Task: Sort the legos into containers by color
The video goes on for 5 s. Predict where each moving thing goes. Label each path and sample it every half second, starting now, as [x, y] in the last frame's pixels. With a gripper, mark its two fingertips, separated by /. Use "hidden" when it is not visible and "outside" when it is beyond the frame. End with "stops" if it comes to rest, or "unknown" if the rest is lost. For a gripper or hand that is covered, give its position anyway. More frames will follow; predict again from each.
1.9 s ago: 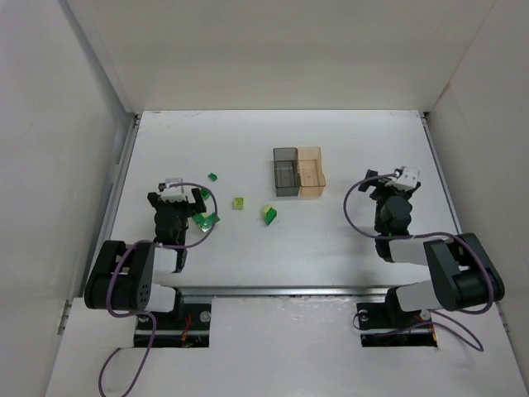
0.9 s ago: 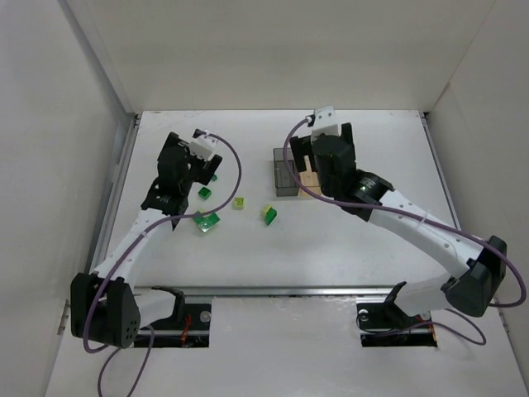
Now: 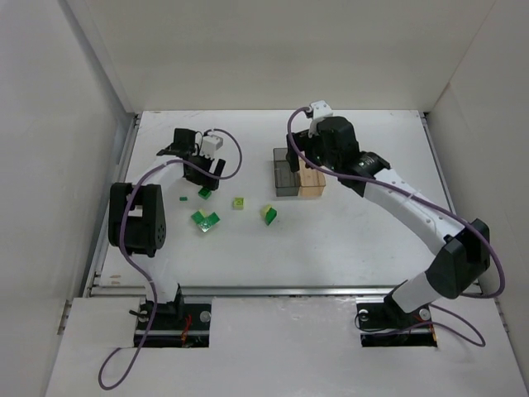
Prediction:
green square brick: [204, 193] [197, 195] [197, 195] hidden hidden hidden hidden [289, 175] stops
robot's left gripper: [198, 178]/[217, 187] [206, 188]/[207, 188] [204, 158]/[217, 168] [192, 175]/[198, 197] [196, 191]/[198, 197] [231, 137]/[236, 143] [289, 159]/[296, 170] [253, 141]/[266, 155] [175, 193]/[184, 206] [179, 190]/[184, 197] [193, 180]/[195, 181]
robot's right gripper: [287, 156]/[314, 147] [285, 156]/[312, 147] [295, 151]/[322, 145] [289, 164]/[313, 157] [289, 165]/[314, 158] [310, 152]/[335, 152] [329, 154]/[355, 159] [320, 158]/[347, 159] [278, 165]/[302, 159] [278, 164]/[302, 158] [282, 162]/[307, 157]

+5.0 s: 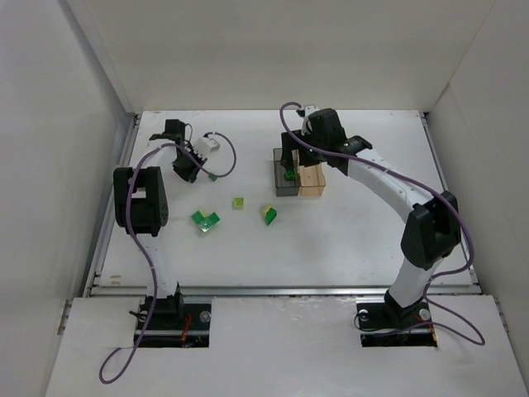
small green brick: [212, 177] [212, 177] hidden [212, 177] hidden hidden hidden hidden [288, 172] stops
robot's left gripper: [193, 180]/[195, 181] [274, 149]/[275, 150] [280, 160]/[289, 170] [215, 142]/[230, 156] [212, 160]/[209, 179] [219, 171]/[215, 179] [223, 173]/[222, 177] [272, 151]/[274, 154] [282, 155]/[292, 170] [197, 105]/[223, 123] [119, 156]/[156, 154]
robot's right gripper: [282, 162]/[307, 157] [325, 145]/[352, 150] [331, 152]/[358, 158] [315, 156]/[341, 159] [298, 163]/[323, 162] [295, 164]/[320, 163] [294, 162]/[319, 161] [314, 157]/[339, 162] [321, 162]/[347, 165] [276, 170]/[299, 157] [227, 216]/[238, 195]

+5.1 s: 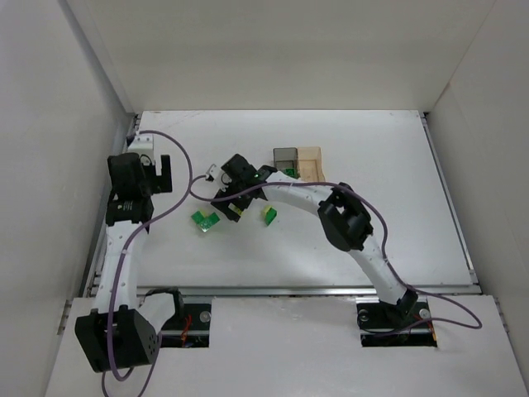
lime square brick: [237, 207] [240, 207] hidden hidden [318, 162] [304, 168] stops
long green brick: [210, 222] [210, 222] [210, 222] [210, 222] [210, 222] [210, 222] [210, 222] hidden hidden [247, 130] [251, 127]
flat green plate: [198, 218] [198, 218] [198, 218] [198, 218] [198, 218] [198, 218] [199, 219] hidden hidden [259, 138] [263, 135]
lime rounded brick: [202, 213] [202, 213] [202, 213] [202, 213] [202, 213] [202, 213] hidden hidden hidden [262, 136] [267, 130]
small pale lime brick: [204, 221] [204, 221] [204, 221] [204, 221] [204, 221] [204, 221] [204, 221] hidden hidden [253, 138] [257, 135]
robot's left gripper: [127, 176]/[162, 175] [132, 179]/[167, 178] [147, 176]/[180, 183] [175, 195]/[199, 210] [205, 190]/[224, 211] [210, 200]/[228, 219] [205, 213]/[220, 229] [203, 221]/[209, 227] [208, 153]/[216, 157] [246, 139]/[248, 138] [253, 130]/[252, 132]
robot's right gripper: [230, 217]/[242, 196] [234, 216]/[245, 198] [239, 211]/[245, 204] [300, 136]/[310, 135] [308, 159]/[324, 159] [304, 158]/[324, 157] [302, 158]/[322, 156] [301, 159]/[322, 156] [303, 156]/[321, 152] [258, 165]/[272, 146] [284, 140]/[291, 131]

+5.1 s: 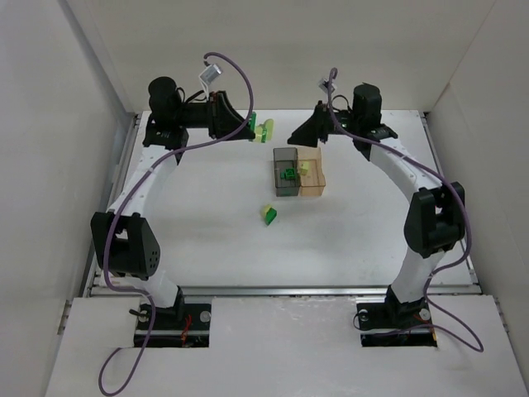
long green brick: [252, 127] [260, 131] [259, 131] [254, 134] [255, 137] [257, 141] [265, 144] [269, 152] [268, 160] [276, 159] [277, 160]
flat green plate: [264, 134] [271, 139] [271, 139] [266, 143] [265, 148] [266, 153] [273, 151] [275, 146] [275, 148] [283, 146] [284, 147]
lime rounded brick: [269, 128] [277, 133] [279, 134] [291, 138] [314, 124] [312, 161] [311, 176] stops
small pale lime brick: [259, 134] [265, 139] [264, 139] [260, 142] [261, 147] [263, 152] [270, 153] [273, 156] [274, 160] [285, 160] [286, 161]
robot's left gripper: [256, 131]/[256, 134] [264, 136]/[263, 139] [264, 136]/[264, 139] [253, 134]/[254, 136] [253, 148]/[258, 151] [253, 148]/[258, 152] [265, 143]/[266, 150] [264, 157]/[263, 169] [275, 151]/[275, 163] [280, 150]/[280, 163] [280, 153]/[281, 166]
robot's right gripper: [287, 141]/[290, 135] [281, 137]/[278, 127] [276, 132]/[275, 129] [299, 139]/[298, 141] [313, 127]/[321, 127] [303, 165]/[325, 162] [291, 147]/[303, 132] [289, 140]/[293, 133] [282, 153]/[277, 140] [279, 151]/[273, 137] [280, 152]/[271, 137]

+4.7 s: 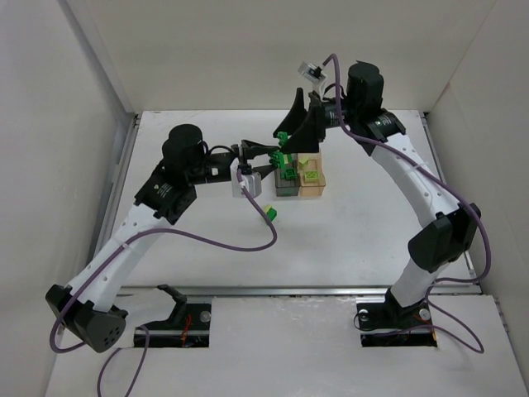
long green brick: [276, 159] [277, 161] [276, 163] [273, 163] [269, 160] [267, 160] [268, 157] [281, 144] [286, 143] stops
flat green plate: [283, 146] [284, 148] [283, 149] [282, 150] [283, 143] [281, 147] [284, 171] [280, 178] stops
small pale lime brick: [285, 160] [286, 161] [284, 161] [280, 158] hidden hidden [274, 162] [286, 154] [291, 153] [291, 154] [289, 150]
robot's left gripper: [280, 151]/[280, 164] [280, 153]/[281, 166] [278, 155]/[279, 168] [276, 155]/[277, 168] [272, 155]/[274, 167] [264, 155]/[269, 166] [263, 156]/[269, 166] [281, 145]/[284, 153] [288, 145]/[288, 154] stops
robot's right gripper: [279, 149]/[273, 135] [280, 151]/[270, 136] [278, 149]/[267, 134] [277, 143]/[270, 134] [282, 137]/[282, 134] [280, 130]/[286, 129] [270, 161]/[287, 159] [298, 142]/[309, 122] [294, 152]/[296, 132] [288, 162]/[288, 141] [289, 165]/[290, 139]

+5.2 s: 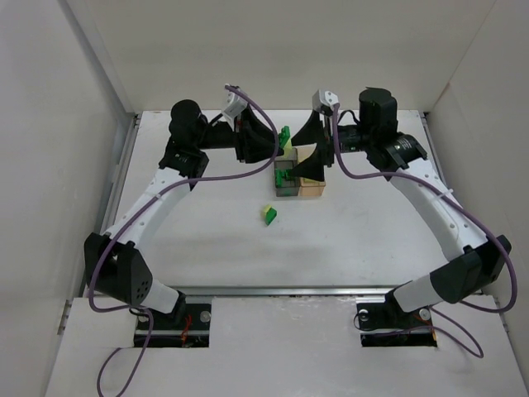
long green brick: [283, 137] [286, 143] [286, 145] [286, 146] [287, 148] [282, 143] [273, 139] [271, 145] hidden [283, 166] [283, 166]
small pale lime brick: [288, 147] [290, 153] [291, 154] [291, 154] [290, 155] [295, 164] [305, 163] [313, 172] [313, 172] hidden hidden
robot's left gripper: [284, 141]/[284, 149] [285, 145]/[286, 153] [286, 148]/[286, 156] [286, 149]/[286, 157] [286, 150]/[286, 158] [279, 147]/[281, 155] [270, 142]/[274, 150] [265, 148]/[270, 154] [277, 166]/[285, 171] [266, 155]/[286, 170] [196, 170]/[227, 181]
robot's right gripper: [288, 172]/[287, 144] [287, 166]/[288, 140] [286, 160]/[287, 140] [286, 157]/[288, 141] [286, 158]/[287, 148] [291, 162]/[294, 155] [305, 157]/[313, 154] [309, 154]/[334, 150] [327, 158]/[356, 156] [319, 176]/[346, 166] [274, 198]/[299, 194]

